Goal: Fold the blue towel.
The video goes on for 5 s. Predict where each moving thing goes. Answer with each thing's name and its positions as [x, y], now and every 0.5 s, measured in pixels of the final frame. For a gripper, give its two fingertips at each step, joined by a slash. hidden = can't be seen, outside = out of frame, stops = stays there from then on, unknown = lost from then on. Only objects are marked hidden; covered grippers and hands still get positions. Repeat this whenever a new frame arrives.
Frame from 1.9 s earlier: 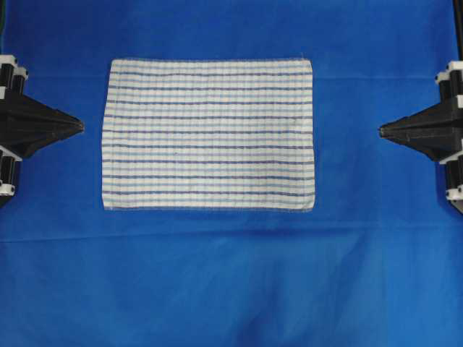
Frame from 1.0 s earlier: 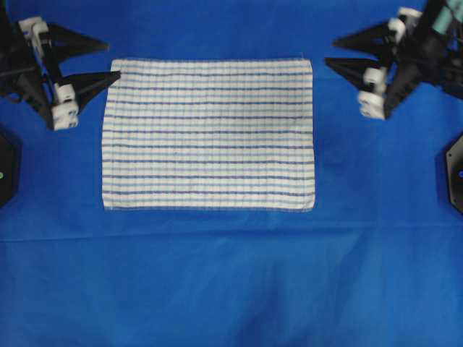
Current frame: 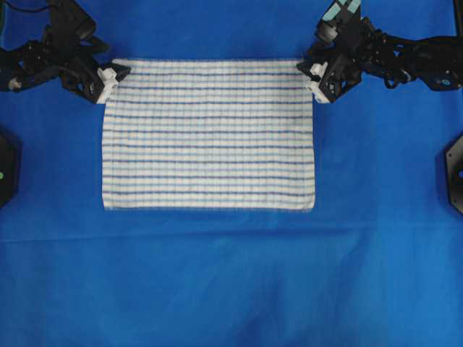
blue-striped white towel: [208, 134] [208, 133] [208, 130] [208, 140] [208, 150] [208, 160] [208, 167] stops
robot's left gripper: [108, 46]/[131, 72] [119, 60]/[122, 64] [122, 46]/[125, 50] [123, 52]/[126, 56] [115, 81]/[117, 86] [107, 132]/[108, 138] [106, 162]/[106, 167] [106, 155]/[106, 179] [104, 135]/[105, 166] [96, 108]/[102, 138] [113, 119]/[120, 146]
robot's right gripper: [295, 72]/[314, 46] [300, 64]/[308, 53] [298, 56]/[305, 44] [298, 51]/[306, 39] [306, 83]/[312, 69] [310, 144]/[313, 129] [313, 170]/[314, 154] [312, 177]/[315, 150] [305, 170]/[312, 128] [306, 129]/[319, 89] [297, 137]/[310, 101]

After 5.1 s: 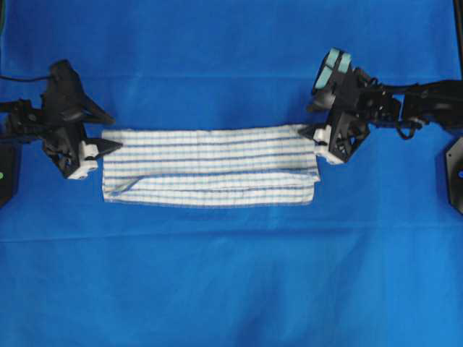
blue-striped white towel: [209, 167] [209, 166] [209, 166] [215, 137] [220, 115] [219, 116] [230, 97] [259, 95] [278, 102] [252, 116] [239, 116]
robot's left gripper: [114, 120]/[122, 146] [116, 120]/[124, 143] [119, 131]/[120, 134] [123, 120]/[124, 123] [113, 109]/[114, 113] [135, 147]/[135, 151] [195, 191]/[195, 195] [245, 209]/[245, 214] [285, 217]/[285, 221] [229, 211]/[229, 215] [219, 210]/[219, 213]
robot's right gripper: [298, 140]/[311, 104] [301, 136]/[312, 107] [304, 131]/[308, 119] [308, 117]/[313, 104] [321, 97]/[326, 82] [298, 73]/[304, 58] [263, 16]/[270, 1] outside [277, 0]/outside [228, 3]/outside [221, 2]/outside

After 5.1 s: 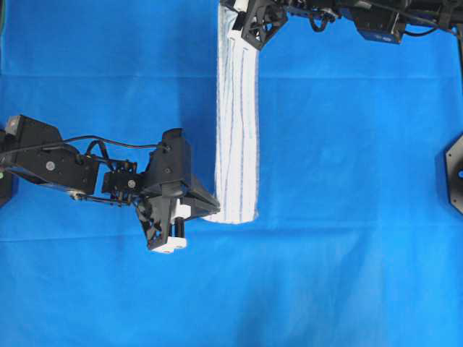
blue-striped white towel: [237, 116] [219, 121] [218, 121] [218, 121] [218, 121] [218, 121] [218, 121] [218, 121] [219, 120] [220, 113] [221, 107]
robot's left gripper: [219, 210]/[219, 214] [201, 193]/[200, 230] [170, 162]/[169, 201] [139, 113]/[142, 151] [137, 106]/[141, 144] [148, 43]/[167, 83] [173, 11]/[199, 41] [185, 8]/[212, 35] [199, 18]/[205, 25] [202, 19]/[205, 22] outside/[207, 3]
robot's right gripper: [221, 3]/outside [221, 11]/outside [257, 28]/outside [288, 82]/[301, 43] [288, 101]/[299, 62] [263, 51]/[283, 9] [256, 38]/[278, 5] [249, 40]/[270, 10] [252, 33]/[260, 22] [252, 31]/[260, 20] [252, 15]/[261, 4]

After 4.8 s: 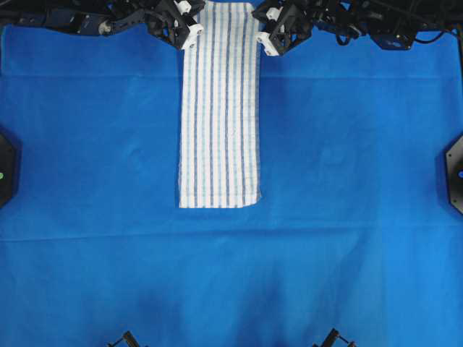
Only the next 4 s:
blue-striped white towel: [221, 106] [221, 108] [220, 134] [220, 150] [220, 154] stops
robot's left gripper: outside/[208, 3] [207, 8]/[210, 12] [204, 67]/[206, 72] [203, 146]/[203, 151] [196, 166]/[196, 171] [195, 159]/[195, 180] [187, 147]/[186, 180] [139, 125]/[136, 164] [70, 118]/[67, 158]
robot's right gripper: [252, 17]/[261, 6] [255, 24]/[264, 13] [256, 79]/[263, 64] [256, 147]/[259, 131] [256, 165]/[258, 149] [253, 185]/[256, 154] [248, 194]/[251, 152] [292, 162]/[294, 113] [388, 155]/[389, 103]

